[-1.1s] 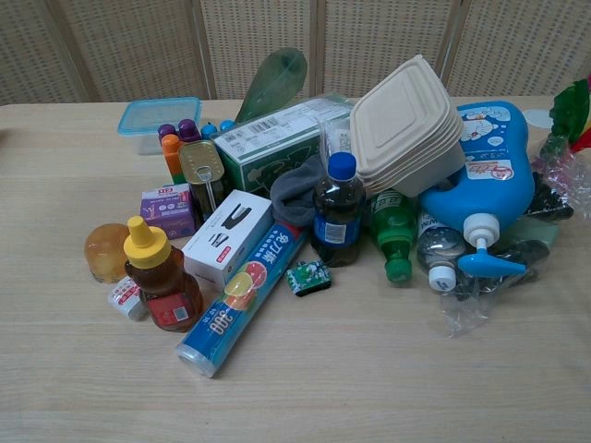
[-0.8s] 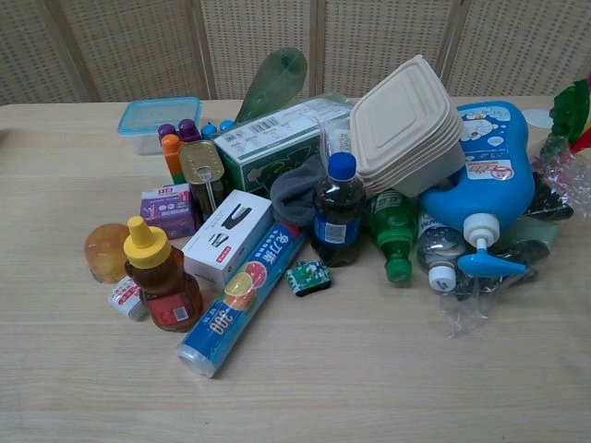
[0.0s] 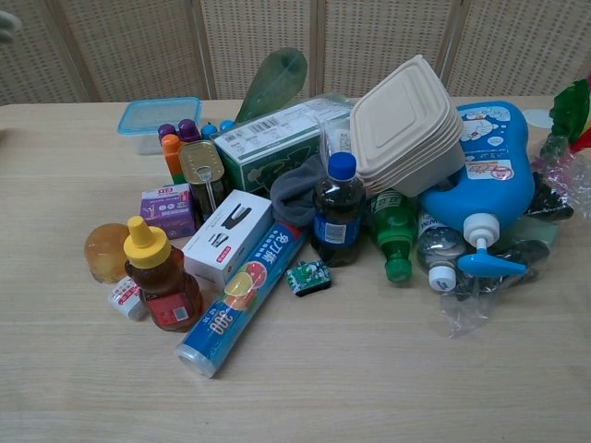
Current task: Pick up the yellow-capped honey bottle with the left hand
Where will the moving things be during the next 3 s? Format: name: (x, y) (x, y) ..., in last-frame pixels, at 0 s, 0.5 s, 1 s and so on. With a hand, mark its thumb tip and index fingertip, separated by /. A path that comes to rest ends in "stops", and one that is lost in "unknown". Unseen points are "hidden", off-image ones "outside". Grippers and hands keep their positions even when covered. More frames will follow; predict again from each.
yellow-capped honey bottle: (163, 280) (163, 280) (163, 280) (164, 274) (166, 265) (139, 193) (103, 18)
left robot hand: (11, 39)/(20, 23) (71, 167)/(113, 134) (137, 277)/(182, 199) (160, 291)/(199, 225) (172, 293)/(204, 254) (151, 223)/(183, 184) (93, 9)/(132, 3)

